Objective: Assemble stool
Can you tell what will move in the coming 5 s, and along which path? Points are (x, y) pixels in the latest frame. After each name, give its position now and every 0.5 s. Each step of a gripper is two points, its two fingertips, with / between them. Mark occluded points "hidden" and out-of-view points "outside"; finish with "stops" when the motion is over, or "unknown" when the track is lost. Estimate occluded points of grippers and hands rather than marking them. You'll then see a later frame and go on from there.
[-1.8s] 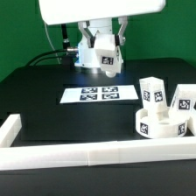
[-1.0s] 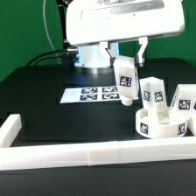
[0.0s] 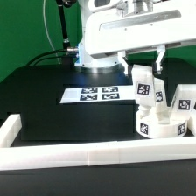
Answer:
white stool leg: (144, 89) (139, 91) (145, 93) (148, 95) (148, 99) (147, 101) (146, 101) stops
gripper: (134, 76)/(153, 74) (128, 77)/(146, 75) (131, 81)/(148, 78) (139, 82)/(156, 79) (139, 88)/(156, 86) (138, 90)/(156, 87) (126, 92)/(160, 87) (124, 68)/(160, 61) (123, 73)/(160, 66) (123, 77)/(159, 70) (127, 82)/(162, 74)

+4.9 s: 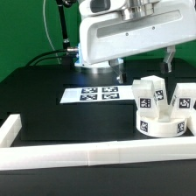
white stool leg: (146, 101) (146, 101) (146, 101) (145, 101) (144, 102) (142, 102) (147, 98) (160, 98) (174, 99) (184, 100) (184, 101)
white stool leg: (155, 95) (155, 95) (155, 95) (154, 95) (153, 96) (153, 97) (161, 95) (149, 98) (149, 104) (161, 109) (159, 110)
white stool leg: (183, 102) (183, 102) (183, 102) (183, 102) (180, 104) (179, 105) (181, 105) (170, 96) (158, 94) (149, 99) (147, 99)
round white stool seat: (162, 122) (162, 122) (162, 122) (161, 122) (159, 124) (158, 124) (162, 123) (161, 121) (162, 122) (165, 125) (163, 126)
gripper: (127, 82)/(162, 73) (128, 84)/(158, 74) (134, 88)/(154, 77) (140, 96)/(153, 84) (143, 101)/(154, 89) (144, 98)/(151, 91) (141, 95)/(157, 91) (155, 94)/(174, 93) (159, 93)/(177, 93) (178, 92)/(189, 95) (183, 92)/(191, 97)

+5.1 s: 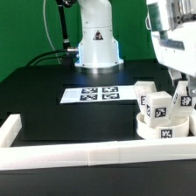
white stool leg: (158, 110) (158, 110) (158, 110) (158, 110) (158, 110) (158, 110) (158, 110) (158, 110) (156, 111) (160, 110) (162, 109)
gripper: (181, 90)/(192, 96) (184, 70)/outside (176, 73)/outside (181, 72)/outside (186, 74)/outside (193, 78)/outside (194, 87)/(194, 80) (189, 93)/(185, 85) (186, 92)/(184, 87) (182, 92)/(186, 88) (178, 91)/(193, 89)

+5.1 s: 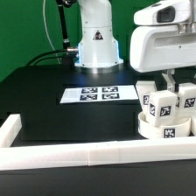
white stool leg: (184, 102) (183, 102) (180, 103) (180, 103) (179, 103) (179, 104) (177, 103) stops
gripper: (177, 91)/(193, 89) (175, 91)/(193, 90) (174, 90)/(192, 92) (175, 90)/(189, 93) (182, 89)/(186, 94) (184, 89)/(181, 94) (191, 73)/(189, 79) (187, 67)/outside (188, 66)/outside (184, 69)/outside (188, 77)/outside

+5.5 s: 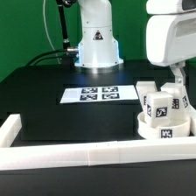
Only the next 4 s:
white stool leg: (177, 103) (177, 103) (177, 103) (178, 102) (179, 103) (181, 104) (183, 105) (184, 106) (185, 107)
white stool leg: (148, 100) (148, 100) (148, 100) (149, 99) (149, 99) (149, 100) (150, 100) (151, 101) (152, 101)
gripper: (186, 83)/outside (184, 92)/outside (177, 96)/(194, 88) (176, 98)/(186, 93) (176, 98)/(186, 93) (176, 99)/(194, 97) (175, 98)/(194, 99) (178, 98)/(193, 101) (182, 98)/(192, 102)

